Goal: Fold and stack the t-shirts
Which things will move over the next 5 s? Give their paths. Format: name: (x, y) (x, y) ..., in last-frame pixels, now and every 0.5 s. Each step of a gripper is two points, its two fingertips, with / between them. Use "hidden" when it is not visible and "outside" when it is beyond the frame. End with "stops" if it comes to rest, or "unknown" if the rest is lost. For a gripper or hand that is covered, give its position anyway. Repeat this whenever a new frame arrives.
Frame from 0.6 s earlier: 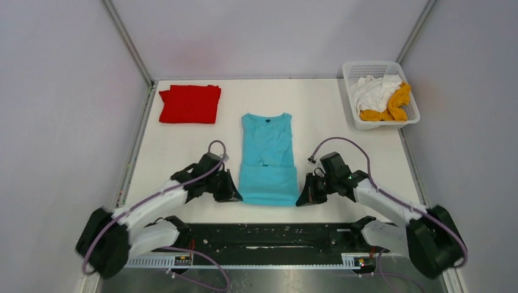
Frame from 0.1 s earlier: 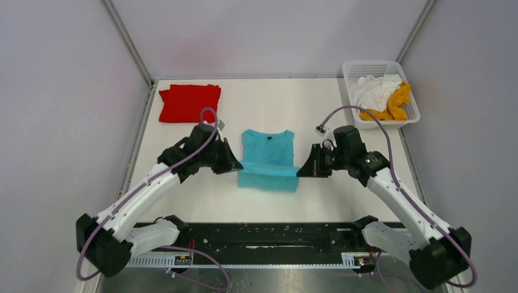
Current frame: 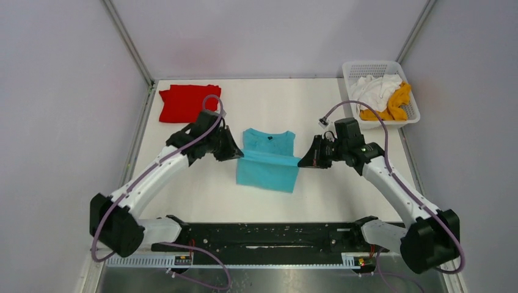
turquoise t-shirt: (268, 160) (268, 157) (268, 153) (268, 149) (267, 145) (238, 123) (208, 100) (204, 92) (202, 94) (196, 97) (194, 97)
robot's left gripper: (242, 155)/(242, 155) (246, 125)/(246, 125) (237, 120)/(256, 112) (241, 144)/(257, 140) (256, 138)/(256, 138) (225, 104)/(225, 104) (197, 80)/(198, 80) (197, 69)/(198, 69) (179, 82)/(180, 82) (162, 89)/(182, 83) (192, 118)/(213, 109)
robot's right gripper: (299, 164)/(299, 164) (297, 135)/(297, 135) (293, 115)/(306, 127) (306, 140)/(322, 150) (315, 143)/(333, 151) (325, 142)/(345, 149) (326, 142)/(346, 149) (327, 142)/(348, 149) (328, 144)/(348, 151) (329, 145)/(350, 153) (334, 150)/(355, 159)

